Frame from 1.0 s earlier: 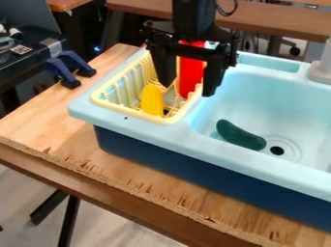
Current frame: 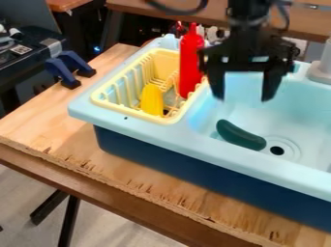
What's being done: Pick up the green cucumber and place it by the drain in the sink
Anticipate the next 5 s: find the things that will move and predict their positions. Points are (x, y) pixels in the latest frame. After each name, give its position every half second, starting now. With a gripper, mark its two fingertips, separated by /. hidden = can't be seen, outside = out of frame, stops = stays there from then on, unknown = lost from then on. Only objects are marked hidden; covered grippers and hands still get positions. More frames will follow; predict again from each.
green cucumber: (240, 136) (240, 136) (240, 136) (237, 134) (235, 131) (233, 113) (262, 110) (279, 133) (284, 139) (278, 136) (271, 133)
black robot gripper: (219, 100)/(266, 101) (212, 120)/(253, 113) (215, 133)/(252, 124) (216, 144)/(251, 139) (219, 143)/(247, 144) (218, 120)/(246, 122) (249, 116)/(275, 124) (265, 137)/(291, 147) (265, 146)/(299, 156) (255, 138)/(293, 147) (248, 122)/(287, 130)

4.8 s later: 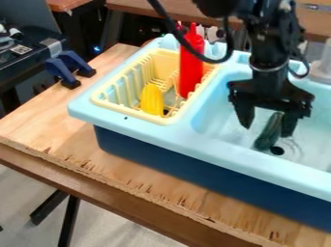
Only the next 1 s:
black robot gripper: (247, 128)/(285, 137) (249, 115)/(287, 122) (245, 109)/(282, 117)

